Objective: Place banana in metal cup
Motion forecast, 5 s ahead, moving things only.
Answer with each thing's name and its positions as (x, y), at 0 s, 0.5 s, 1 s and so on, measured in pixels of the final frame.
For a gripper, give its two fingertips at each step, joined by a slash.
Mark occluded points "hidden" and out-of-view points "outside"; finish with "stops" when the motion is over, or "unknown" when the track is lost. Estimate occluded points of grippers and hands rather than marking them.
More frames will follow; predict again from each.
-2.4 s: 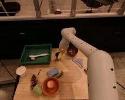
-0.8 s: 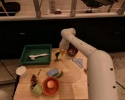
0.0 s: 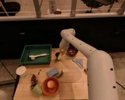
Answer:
small yellow banana: (60, 56) (60, 56) (60, 56) (60, 56) (60, 56) (60, 56) (61, 56) (59, 57) (60, 57) (61, 57) (63, 58)
robot's right gripper: (62, 54)/(61, 54) (63, 55)/(61, 54) (62, 55)/(61, 54) (63, 55)/(61, 54) (63, 55)/(61, 54) (63, 55)/(61, 54) (62, 54)/(62, 54) (62, 54)/(61, 54) (64, 56)/(57, 53) (66, 56)/(55, 52) (66, 55)/(55, 51)

